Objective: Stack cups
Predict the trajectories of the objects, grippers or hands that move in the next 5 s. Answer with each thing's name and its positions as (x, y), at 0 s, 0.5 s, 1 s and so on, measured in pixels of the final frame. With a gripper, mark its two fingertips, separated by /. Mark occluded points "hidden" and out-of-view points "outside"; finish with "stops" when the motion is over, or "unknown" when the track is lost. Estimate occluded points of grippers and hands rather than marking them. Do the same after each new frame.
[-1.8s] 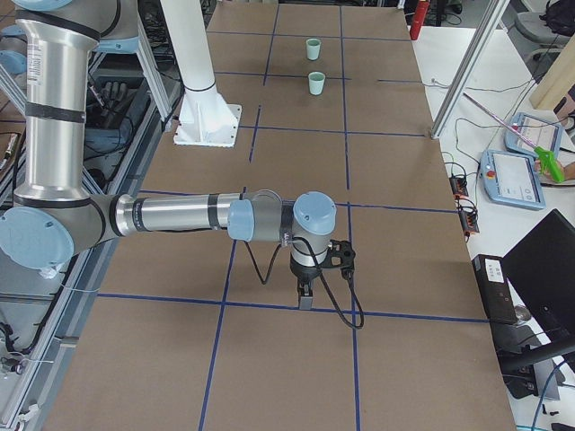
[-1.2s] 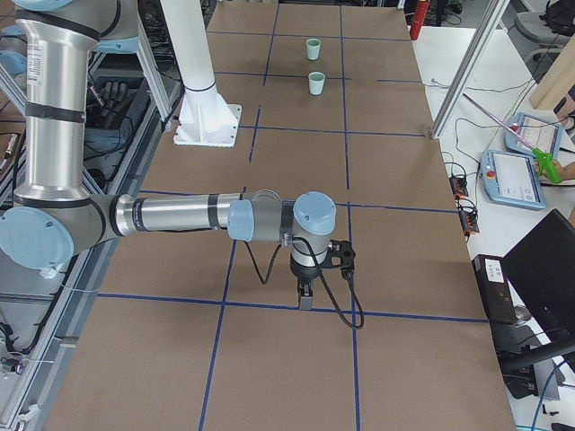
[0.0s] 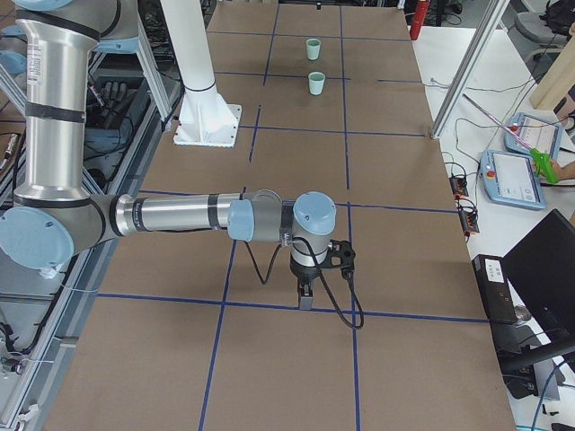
mint green cup: (313, 49) (313, 49) (313, 49) (313, 49) (313, 49) (316, 45) (319, 42) (318, 55) (317, 66) (318, 69) (318, 72)
robot's left gripper: (318, 10)/(317, 16) (313, 29)/(314, 35) (309, 38)/(310, 45) (309, 41)/(310, 48) (310, 46)/(311, 49) (312, 39)/(312, 39) (315, 41)/(315, 42) (313, 59)/(313, 59) (313, 63)/(313, 64) stops

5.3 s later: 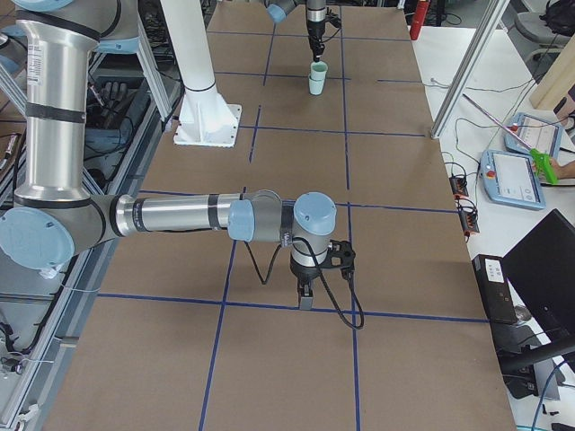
robot's left gripper: (313, 64)/(316, 67) (312, 55)/(316, 63) (321, 25)/(320, 33) outside/(321, 4) outside stops

